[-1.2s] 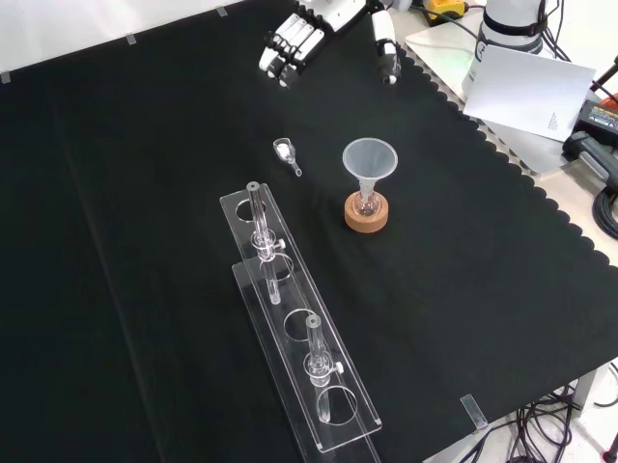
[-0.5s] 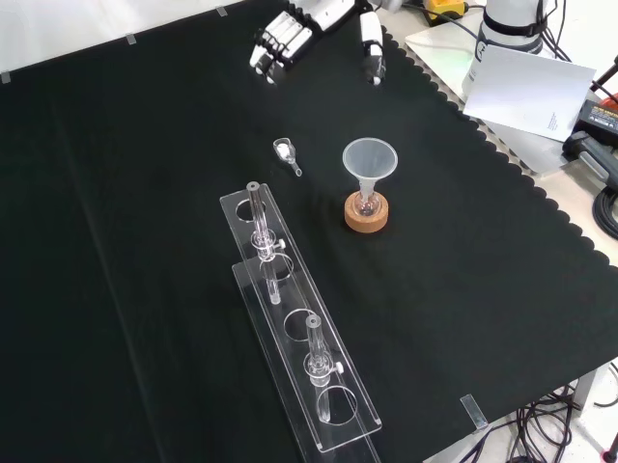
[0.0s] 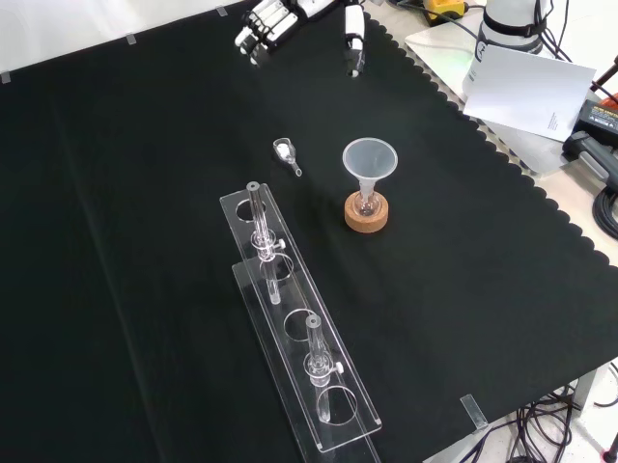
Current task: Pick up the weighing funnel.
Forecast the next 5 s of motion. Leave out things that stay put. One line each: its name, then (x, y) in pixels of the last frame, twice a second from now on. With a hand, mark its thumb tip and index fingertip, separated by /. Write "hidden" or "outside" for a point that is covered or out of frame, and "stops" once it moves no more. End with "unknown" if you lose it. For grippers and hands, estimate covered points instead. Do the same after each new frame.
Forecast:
white and black robot hand: (353, 75)/(258, 65) (335, 86)/(247, 65) (332, 115)/(259, 110) (326, 123)/(266, 129) (328, 131)/(270, 139) (319, 140)/(265, 147) (313, 145)/(263, 152) (312, 147)/(264, 156) (311, 149)/(265, 158) (310, 152)/(266, 158) (307, 154)/(267, 158)

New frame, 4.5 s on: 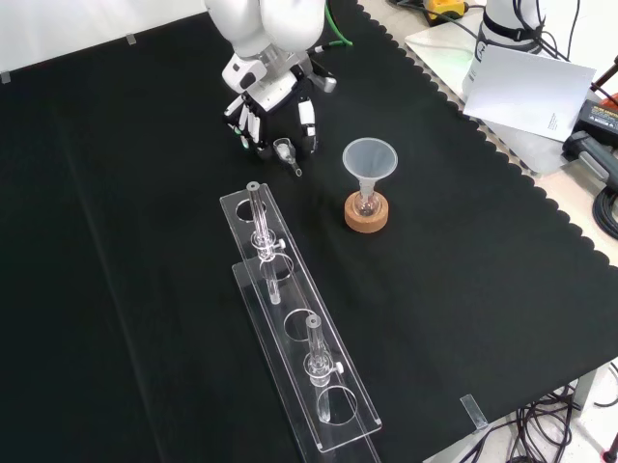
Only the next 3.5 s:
small glass weighing funnel: (287, 154) (286, 155) (285, 156) (285, 155) (287, 150) (287, 137) (287, 125) (287, 115)
white and black robot hand: (310, 152)/(266, 158) (307, 154)/(267, 158) (303, 157)/(268, 157) (301, 157)/(270, 155) (302, 151)/(272, 149) (303, 140)/(272, 136) (303, 128)/(272, 123) (303, 119)/(271, 113)

